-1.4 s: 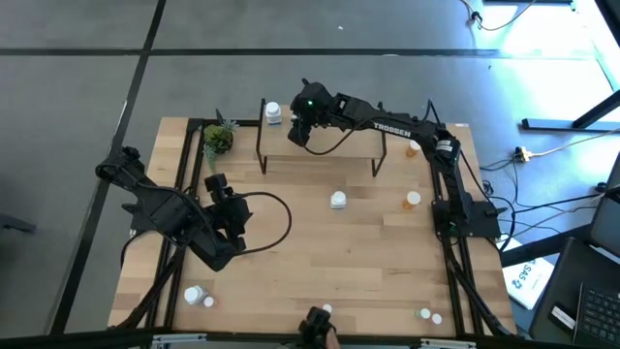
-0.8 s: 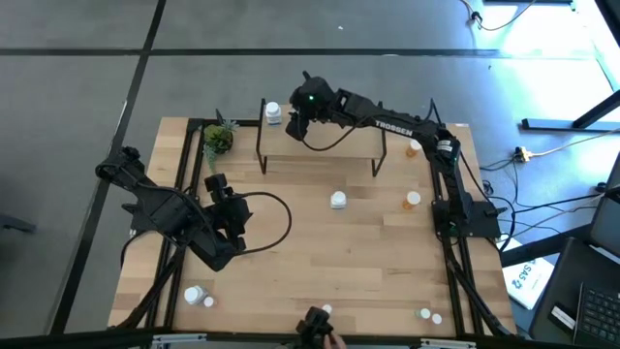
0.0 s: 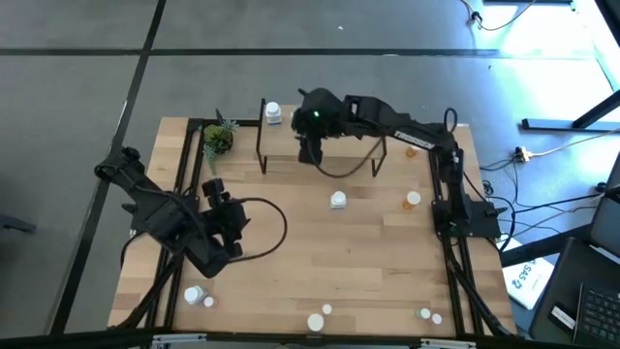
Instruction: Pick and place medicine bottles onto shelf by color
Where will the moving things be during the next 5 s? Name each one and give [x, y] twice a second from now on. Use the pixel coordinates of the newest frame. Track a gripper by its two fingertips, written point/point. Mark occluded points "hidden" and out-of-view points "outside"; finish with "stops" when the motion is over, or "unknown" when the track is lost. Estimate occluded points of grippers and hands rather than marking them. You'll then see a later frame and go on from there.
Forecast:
robot's left gripper: [245, 203]/[249, 219] [239, 211]/[244, 226] [243, 218]/[248, 232] [260, 214]/[263, 229] [292, 221]/[290, 236] [293, 225]/[290, 240] [290, 228]/[287, 243] [278, 246]/[274, 262] [272, 256]/[268, 272] stops
robot's right gripper: [297, 139]/[299, 125] [313, 182]/[312, 166] [343, 199]/[343, 183] [352, 212]/[354, 194] [370, 213]/[374, 197] [395, 221]/[404, 209] [390, 233]/[397, 221] [365, 267]/[363, 251] [350, 291]/[346, 277] [338, 304]/[332, 289] [333, 312]/[328, 298]

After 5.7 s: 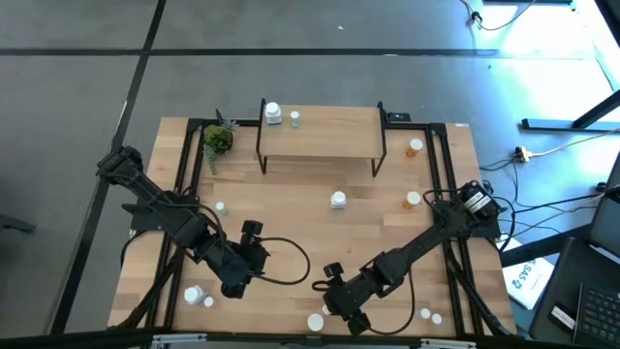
small pink bottle with white cap: [326, 309] [326, 309] [326, 309] [326, 309] [326, 309] [326, 309] [327, 309] [326, 299] [325, 281] [323, 240] [322, 194]
robot's left gripper: [268, 256]/[264, 272] [268, 256]/[264, 272] [268, 259]/[262, 275] [268, 259]/[262, 275] [268, 259]/[263, 275] [268, 259]/[263, 274] [268, 259]/[262, 274] [267, 258]/[262, 274] [267, 258]/[262, 273] [270, 251]/[266, 267] [274, 237]/[273, 253]
robot's right gripper: [332, 314]/[325, 300] [331, 315]/[325, 301] [331, 314]/[325, 301] [331, 315]/[324, 301] [330, 316]/[323, 302] [329, 316]/[324, 305] [329, 316]/[324, 308] [330, 312]/[326, 304] [325, 288]/[322, 279] [318, 251]/[318, 242] [317, 196]/[319, 188]

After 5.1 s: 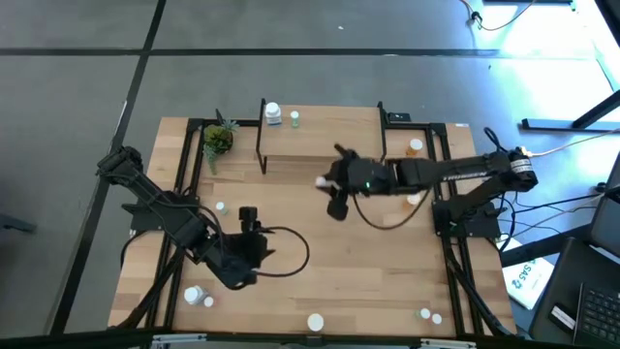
small pink bottle with white cap: [322, 184] [326, 135] [326, 121] stops
robot's left gripper: [275, 233]/[275, 248] [279, 188]/[286, 202] [276, 174]/[284, 187] [275, 166]/[283, 178] stops
robot's right gripper: [317, 186]/[320, 178] [322, 136]/[326, 130] [323, 121]/[327, 116] [322, 122]/[327, 116] [323, 122]/[327, 116] [324, 123]/[328, 117] [323, 123]/[329, 116] [321, 121]/[327, 113] [320, 120]/[326, 110] [324, 116]/[330, 106] [331, 131]/[335, 119]

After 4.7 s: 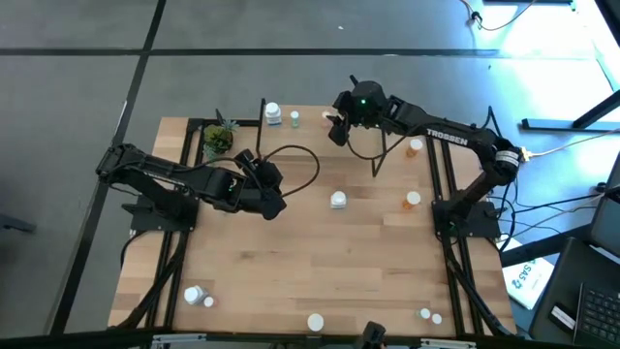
robot's left gripper: [273, 165]/[282, 177] [273, 165]/[281, 178] [273, 172]/[281, 185] [274, 181]/[281, 194] [284, 199]/[284, 214] [287, 206]/[284, 221] stops
robot's right gripper: [327, 118]/[333, 108] [338, 146]/[340, 134] [361, 190]/[360, 177] [384, 222]/[383, 208] [387, 210]/[390, 198] [387, 210]/[390, 198] [386, 211]/[390, 198] [382, 211]/[386, 199] [383, 207]/[389, 195] [387, 209]/[398, 190] [395, 207]/[408, 187]

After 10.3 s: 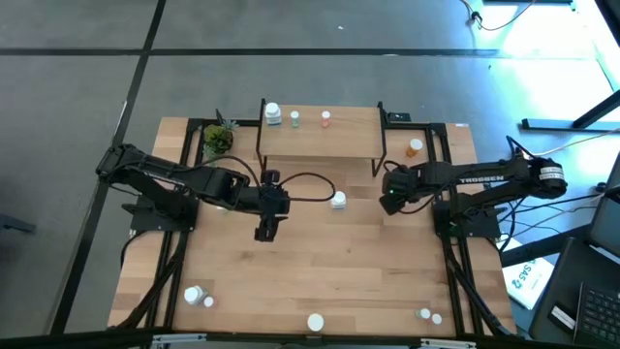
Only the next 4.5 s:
orange pill bottle with white cap: hidden hidden [375, 192] [367, 159] [363, 137] [363, 129] [364, 122] stops
robot's left gripper: [288, 203]/[287, 218] [288, 202]/[287, 216] [288, 195]/[289, 210] [288, 191]/[289, 205] [288, 189]/[289, 204] [285, 185]/[286, 199] [284, 184]/[285, 199] [284, 184]/[285, 199] [282, 185]/[283, 199] [279, 197]/[280, 212]
robot's right gripper: [396, 200]/[407, 194] [390, 203]/[400, 196] [375, 196]/[384, 186] [367, 161]/[376, 149] [362, 134]/[372, 123] [358, 124]/[367, 115] [360, 121]/[369, 112] [358, 121]/[369, 110] [356, 113]/[367, 101] [351, 118]/[361, 103]

